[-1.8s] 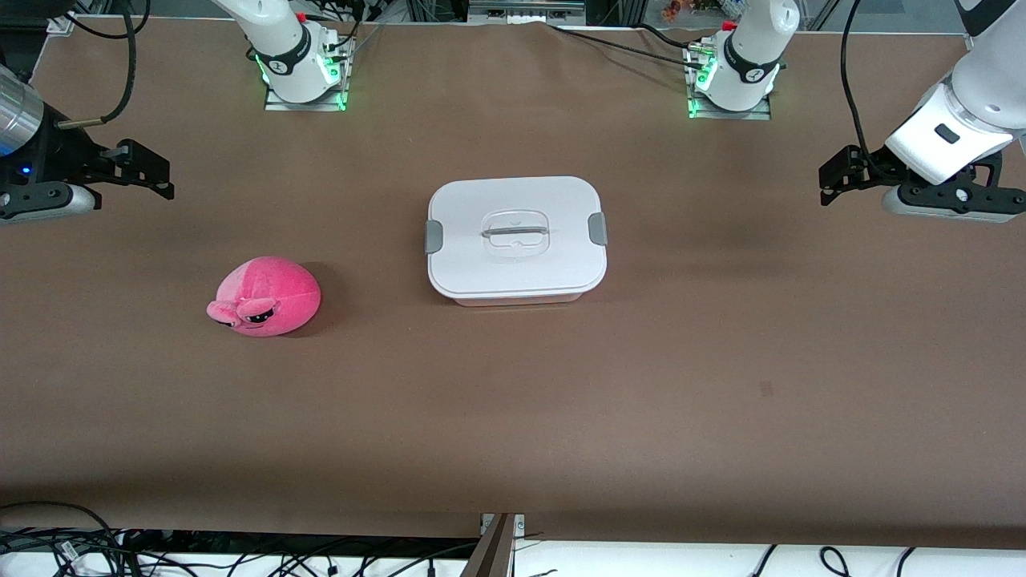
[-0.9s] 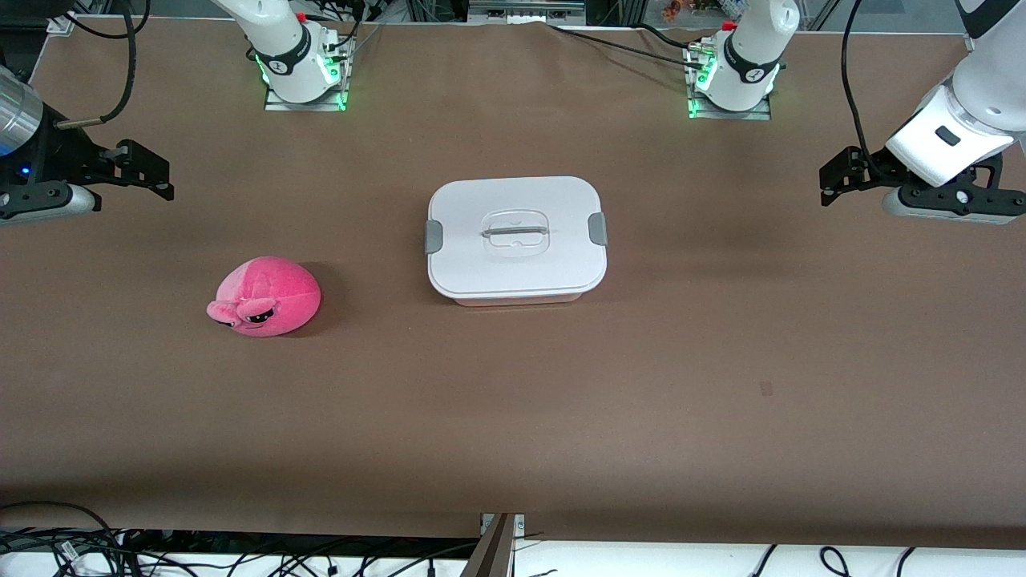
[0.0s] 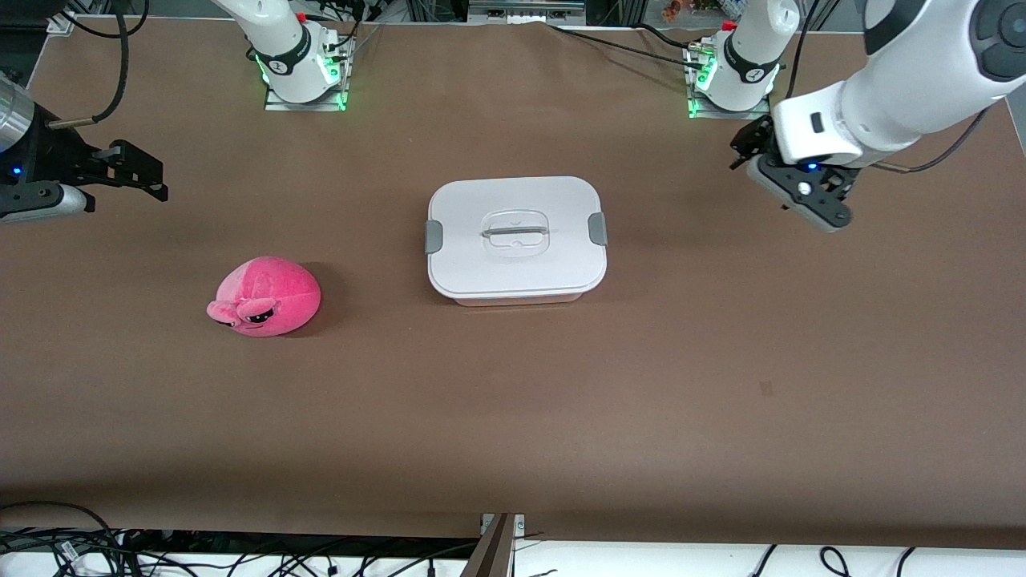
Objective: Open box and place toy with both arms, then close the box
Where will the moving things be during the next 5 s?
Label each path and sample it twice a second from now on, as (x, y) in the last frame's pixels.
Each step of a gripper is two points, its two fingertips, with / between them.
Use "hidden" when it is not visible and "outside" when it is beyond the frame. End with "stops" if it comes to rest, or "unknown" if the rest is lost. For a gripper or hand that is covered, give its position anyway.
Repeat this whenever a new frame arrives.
white box lid with handle: (516, 236) (516, 236) (516, 236) (516, 236) (512, 229) (565, 225) (657, 222) (750, 220) (766, 220) stops
pink plush toy: (265, 297) (265, 297) (265, 297) (265, 297) (265, 297) (265, 297) (265, 297) (265, 297) (286, 290) (311, 283) (337, 275)
robot's left gripper: (735, 166)/(782, 203) (603, 180)/(625, 228) (532, 202)/(545, 248) (512, 217)/(517, 242) (512, 226)/(513, 229) (529, 188)/(529, 192) (704, 209)/(705, 213) (765, 215)/(766, 220) stops
robot's right gripper: (96, 205)/(163, 196) (95, 206)/(162, 196) (102, 213)/(169, 203) (108, 218)/(174, 207) (109, 219)/(175, 208) (129, 225)/(191, 214) (198, 272)/(249, 263) (223, 286)/(269, 276) (243, 293)/(261, 288) (252, 296)/(255, 295) (309, 272)/(311, 269)

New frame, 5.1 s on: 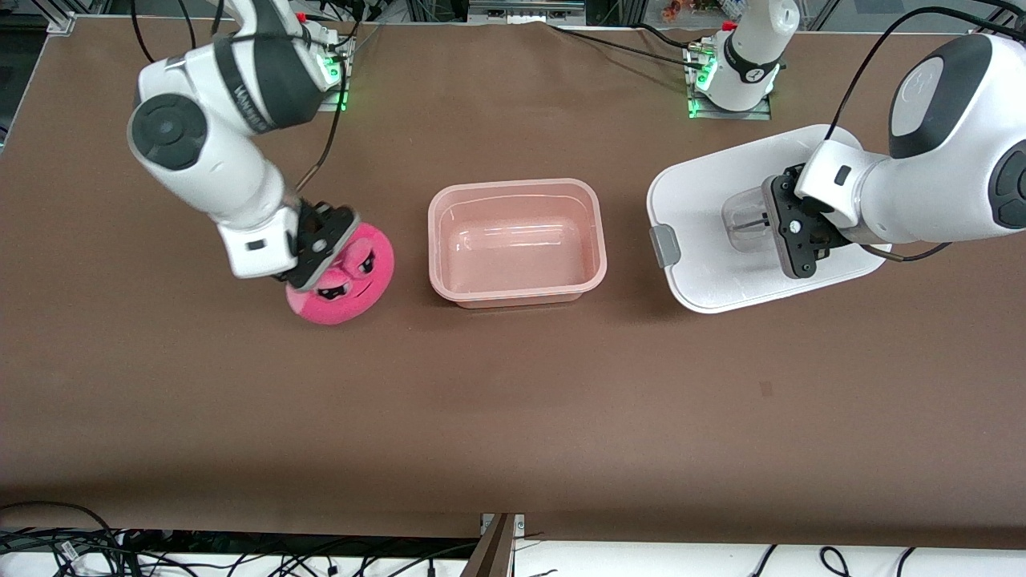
white box lid with handle: (768, 220) (767, 220) (767, 220) (766, 220) (765, 220) (765, 220) (765, 220) (765, 220) (738, 223) (682, 237) (641, 251)
pink plush toy: (341, 274) (389, 264) (437, 253) (473, 248) (491, 252) (509, 255) (522, 255) stops
robot's left gripper: (770, 217)/(771, 221) (769, 216)/(770, 220) (768, 216)/(769, 220) (768, 216)/(769, 220) (767, 216)/(769, 220) (767, 216)/(768, 220) (767, 216)/(768, 220) (767, 216)/(768, 220) (740, 221)/(741, 225) (676, 223)/(676, 227) (652, 242)/(653, 246)
robot's right gripper: (323, 264)/(325, 261) (422, 213)/(422, 210) (470, 225)/(470, 222) (485, 228)/(486, 225) (493, 232)/(494, 230) (517, 263)/(523, 243) (527, 269)/(546, 231) (423, 275)/(461, 235) (225, 262)/(285, 231) (126, 196)/(192, 180) (94, 191)/(160, 182)

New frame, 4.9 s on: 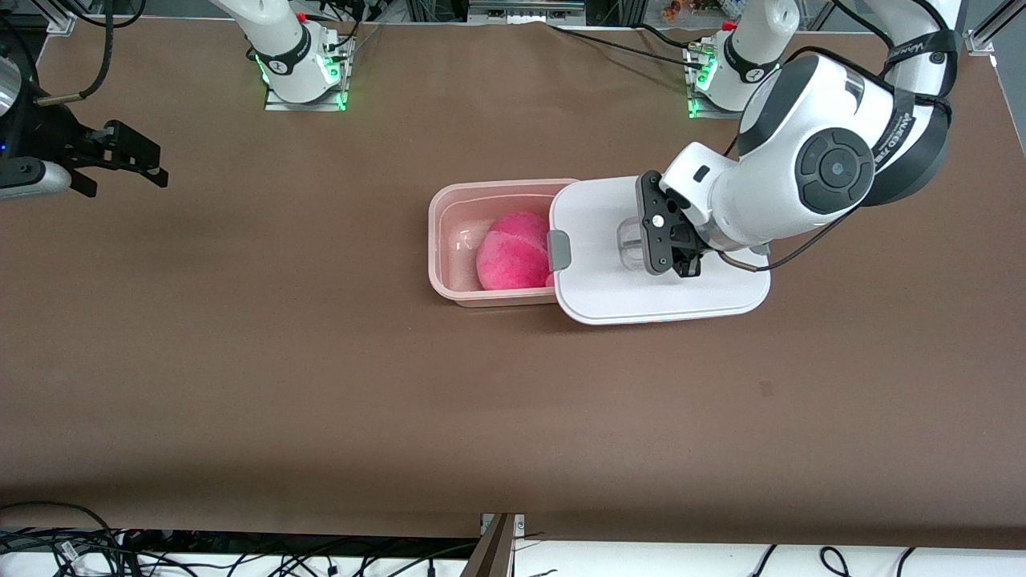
white box lid with handle: (659, 248) (581, 261) (512, 263) (521, 271) (523, 253) (520, 243) stops
robot's left gripper: (658, 240)/(659, 244) (590, 251)/(591, 255) (507, 248)/(508, 251) (517, 257)/(518, 261) (519, 240)/(520, 244) (516, 234)/(517, 237) (512, 230)/(513, 234) (512, 230)/(513, 233) (513, 230)/(513, 233) (519, 209)/(522, 235) (617, 202)/(651, 249)

